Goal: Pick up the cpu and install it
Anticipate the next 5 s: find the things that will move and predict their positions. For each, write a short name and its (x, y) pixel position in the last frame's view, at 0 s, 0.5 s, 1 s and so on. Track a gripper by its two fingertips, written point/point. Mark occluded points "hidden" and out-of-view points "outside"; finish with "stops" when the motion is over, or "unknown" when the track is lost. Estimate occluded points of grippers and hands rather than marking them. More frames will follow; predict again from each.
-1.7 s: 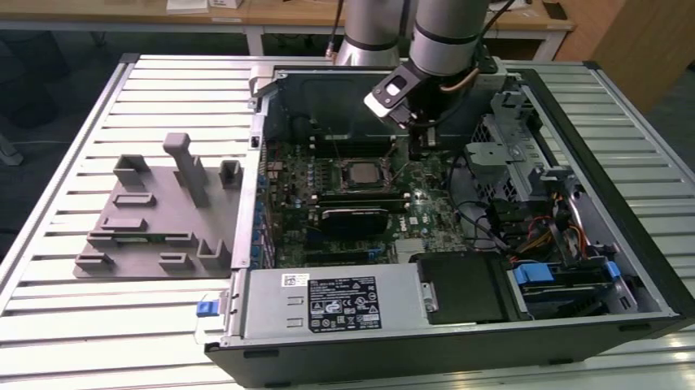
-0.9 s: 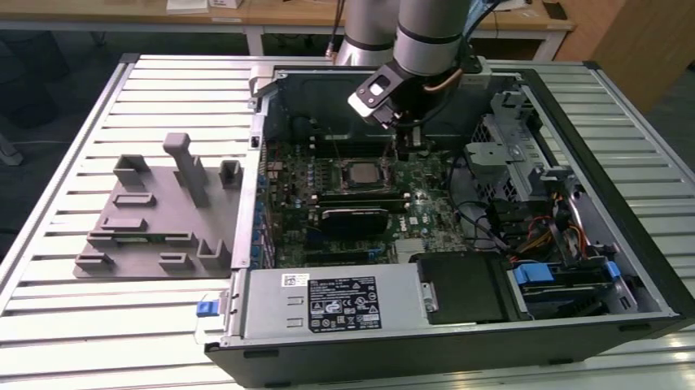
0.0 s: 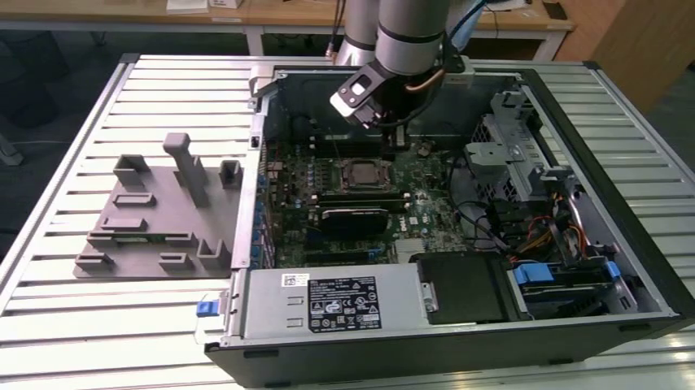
metal CPU socket load plate: (382, 160) (377, 162) (373, 163) (369, 165) stops
gripper: (384, 163)/(384, 163) (376, 163)/(376, 163) (368, 163)/(368, 163) (361, 163)/(361, 163) (355, 163)/(355, 163) stops

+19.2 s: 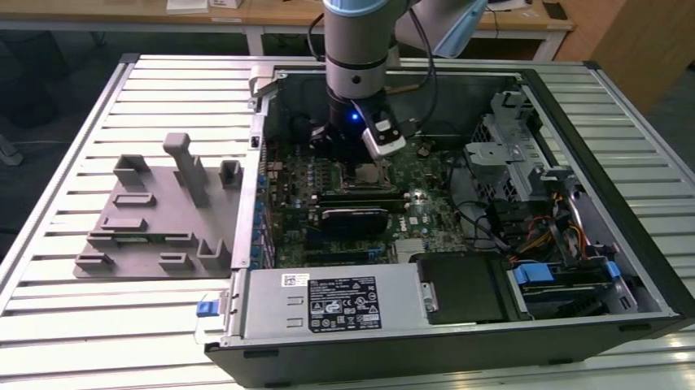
gripper: (351, 179)/(351, 179) (351, 178)/(351, 178) (351, 175)/(351, 175) (352, 172)/(351, 172) (354, 172)/(354, 172) (364, 172)/(364, 172) (366, 171)/(366, 171) (367, 166)/(367, 166) stops

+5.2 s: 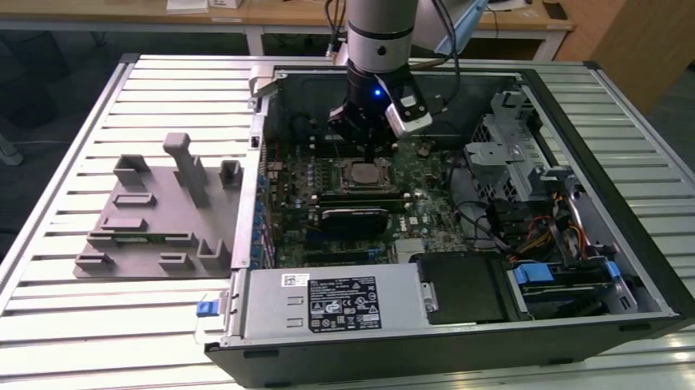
gripper: (367, 164)/(367, 164) (367, 164)/(366, 164) (362, 164)/(362, 164) (354, 164)/(354, 164) (342, 165)/(342, 165) (331, 165)/(330, 165) (328, 161)/(328, 161) (328, 156)/(328, 156) (326, 152)/(326, 152) (322, 148)/(322, 148) (321, 141)/(321, 141)

